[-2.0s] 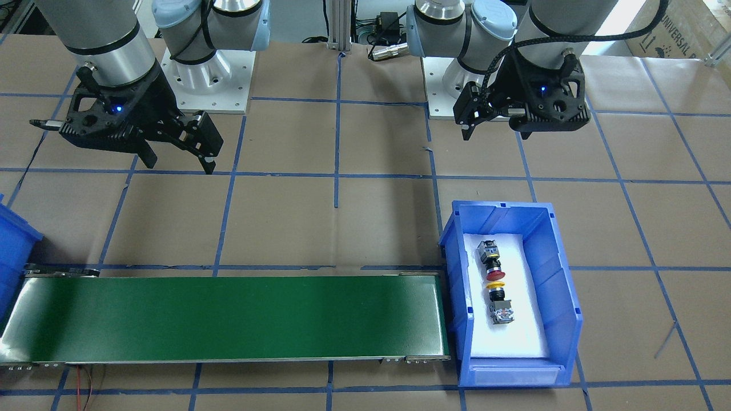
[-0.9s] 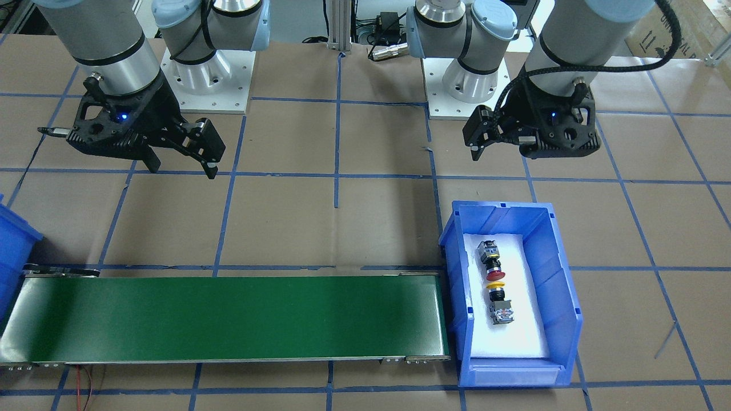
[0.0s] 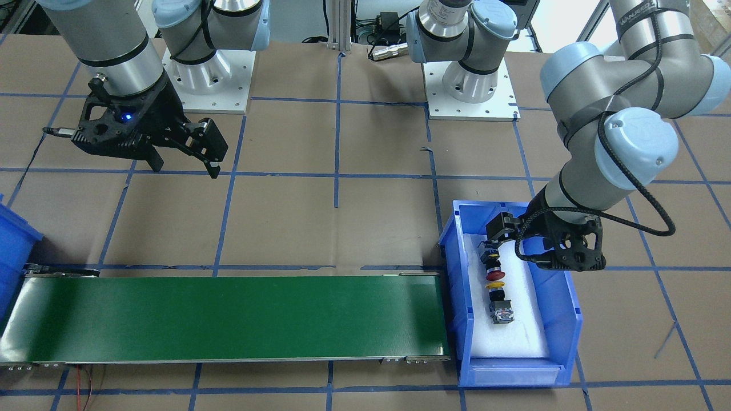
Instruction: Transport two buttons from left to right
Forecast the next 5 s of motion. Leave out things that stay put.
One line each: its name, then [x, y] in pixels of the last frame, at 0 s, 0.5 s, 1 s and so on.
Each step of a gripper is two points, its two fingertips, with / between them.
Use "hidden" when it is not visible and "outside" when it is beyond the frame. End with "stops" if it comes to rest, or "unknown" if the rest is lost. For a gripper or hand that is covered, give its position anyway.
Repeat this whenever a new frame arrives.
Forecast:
robot's left gripper: [543, 243]/[496, 242] [531, 252]/[487, 251] [526, 251]/[483, 251] [518, 250]/[478, 250] [508, 248]/[469, 248] [507, 250]/[468, 249] [509, 253]/[471, 253] [510, 255]/[475, 255] [503, 255]/[477, 256] [496, 257]/[480, 257] [498, 257]/[485, 257]
robot's right gripper: [215, 174]/[163, 168] [212, 176]/[159, 172] [211, 177]/[157, 172] [203, 177]/[148, 171] [205, 177]/[150, 171] stops

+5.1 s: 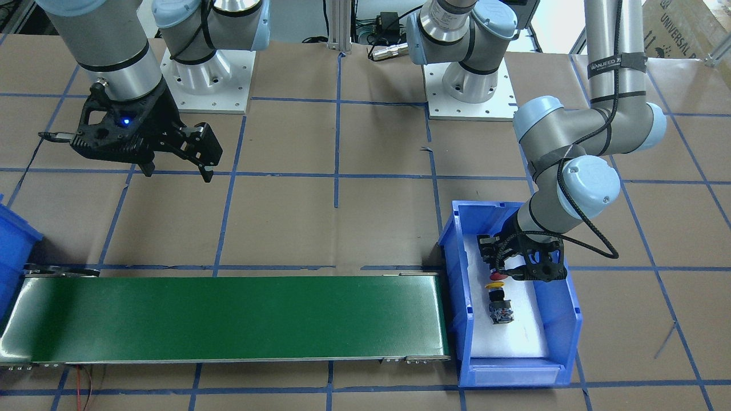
red-capped push button: [495, 260] [501, 257] [508, 253] [485, 263] [423, 291] [405, 303] [402, 309] [398, 311] [391, 310] [384, 309] [378, 309]
robot's left gripper: [500, 257]/[486, 257] [514, 252]/[499, 252] [525, 246]/[508, 246] [482, 246]/[464, 247] [420, 283]/[403, 281] [413, 294]/[396, 292] [412, 301]/[394, 299] [420, 299]/[387, 295] [442, 265]/[393, 260] [510, 207]/[457, 209] [533, 163]/[479, 165]

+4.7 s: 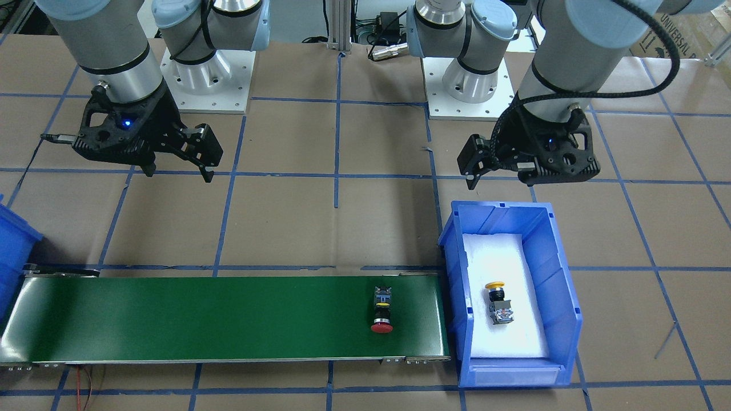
red-capped push button: [382, 309] [377, 309] [369, 309] [362, 309] [355, 309] [348, 309] [341, 310] [334, 310] [326, 310] [318, 311] [310, 311]
yellow-capped push button: [499, 304] [499, 304] [499, 304] [499, 304] [499, 304] [499, 304] [502, 293] [506, 280] [510, 268] [483, 254] [447, 240]
robot's left gripper: [523, 185]/[470, 187] [540, 178]/[486, 179] [557, 265]/[505, 267] [545, 307]/[497, 311] [532, 319]/[488, 323] [525, 315]/[483, 319] [516, 312]/[484, 315] [510, 309]/[491, 311] [518, 286]/[498, 288] [517, 252]/[495, 253] [457, 257]/[434, 258]

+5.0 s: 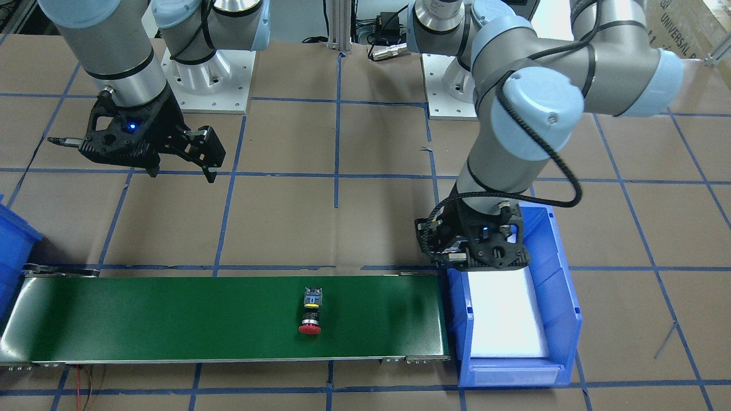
red-capped push button: [311, 311] [303, 311] [295, 311] [288, 311] [281, 311] [275, 311] [268, 312] [258, 312] [251, 312] [244, 310] [239, 303]
yellow-capped push button: [448, 240] [436, 259] [424, 278] [413, 297] [410, 299] [410, 299] [409, 299] [398, 299] [391, 299] [384, 299] [377, 299]
robot's left gripper: [460, 256]/[437, 257] [427, 291]/[405, 291] [421, 305]/[401, 306] [421, 307]/[401, 308] [423, 309]/[403, 310] [435, 307]/[400, 309] [460, 282]/[410, 285] [507, 195]/[455, 200] [511, 152]/[459, 155] [511, 143]/[458, 143] [521, 135]/[467, 135]
robot's right gripper: [211, 179]/[159, 173] [212, 179]/[160, 174] [212, 180]/[160, 174] [213, 180]/[160, 174] [217, 195]/[168, 188] [235, 240]/[187, 232] [253, 282]/[206, 273] [256, 298]/[210, 289] [261, 306]/[216, 296] [264, 311]/[222, 301] [258, 303]/[233, 298]

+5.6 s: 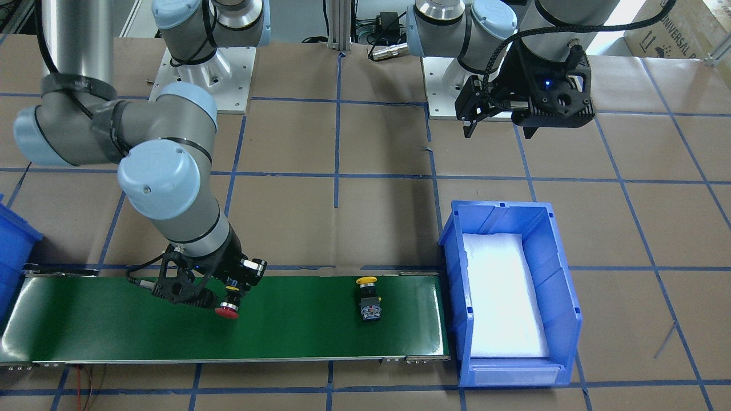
red-capped push button: [233, 296] [194, 260] [84, 232] [16, 217] hidden hidden hidden hidden hidden hidden hidden
yellow-capped push button: [369, 299] [362, 299] [355, 299] [348, 299] [339, 299] [332, 299] [325, 299] [317, 299] [308, 300] [300, 300] [295, 300]
robot's right gripper: [248, 283]/[231, 279] [220, 248]/[203, 245] [93, 217]/[73, 215] outside outside outside outside outside outside outside [5, 196]/outside

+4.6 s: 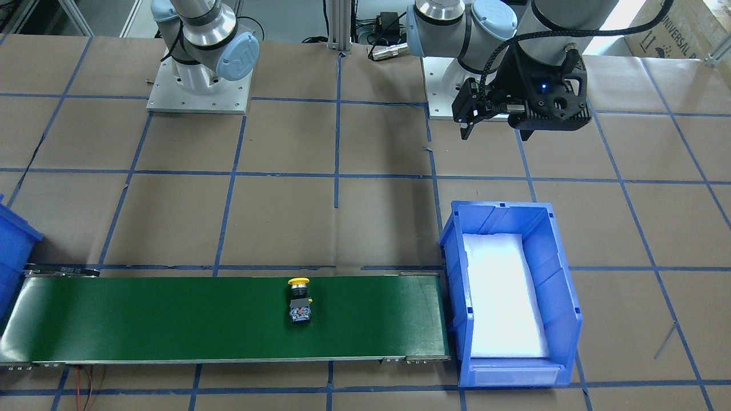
yellow-capped push button: [299, 300] [294, 300] [285, 300] [276, 301] [267, 301] [260, 301] [254, 301] [246, 301] [237, 301] [229, 301] [222, 301]
robot's right gripper: outside [15, 197]/outside [124, 213]/[72, 204] [187, 221]/[137, 211] [199, 225]/[149, 214] [198, 231]/[146, 221] [205, 238]/[152, 229] [216, 277]/[166, 268] [229, 294]/[181, 286] [234, 300]/[187, 292] [236, 305]/[190, 298]

